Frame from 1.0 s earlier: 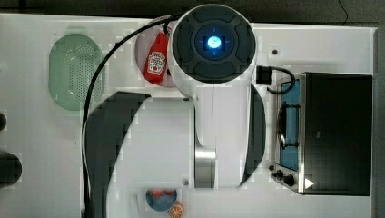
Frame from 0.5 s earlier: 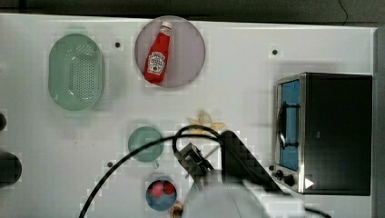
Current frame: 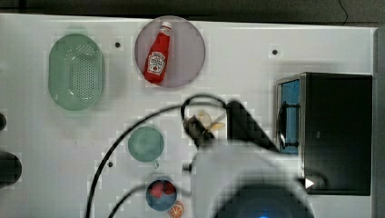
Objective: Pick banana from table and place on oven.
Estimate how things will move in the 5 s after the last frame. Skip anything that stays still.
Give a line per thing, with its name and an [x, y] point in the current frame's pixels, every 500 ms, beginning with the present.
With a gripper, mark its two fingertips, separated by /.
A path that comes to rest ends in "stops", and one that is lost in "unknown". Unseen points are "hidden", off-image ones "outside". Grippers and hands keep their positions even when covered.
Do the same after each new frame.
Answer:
peeled toy banana: [206, 124] hidden hidden hidden [206, 124] [207, 122] [209, 119] [219, 99] [254, 92] [315, 115] hidden
robot gripper: [208, 142]/[238, 170] [197, 95]/[220, 117] [199, 100]/[219, 119] [196, 111]/[213, 128] [194, 116]/[210, 132] [197, 119]/[209, 130] [200, 120]/[208, 128] [211, 103]/[221, 112] [248, 94]/[258, 106] [314, 116]/[323, 126] [331, 125]/[342, 136]

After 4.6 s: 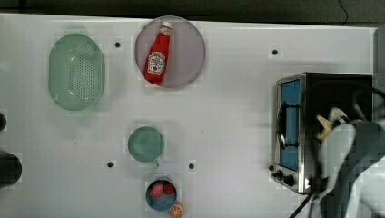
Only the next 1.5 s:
robot gripper: [334, 125]/[343, 134] [330, 125]/[341, 136] [326, 125]/[339, 138] [322, 125]/[336, 140]

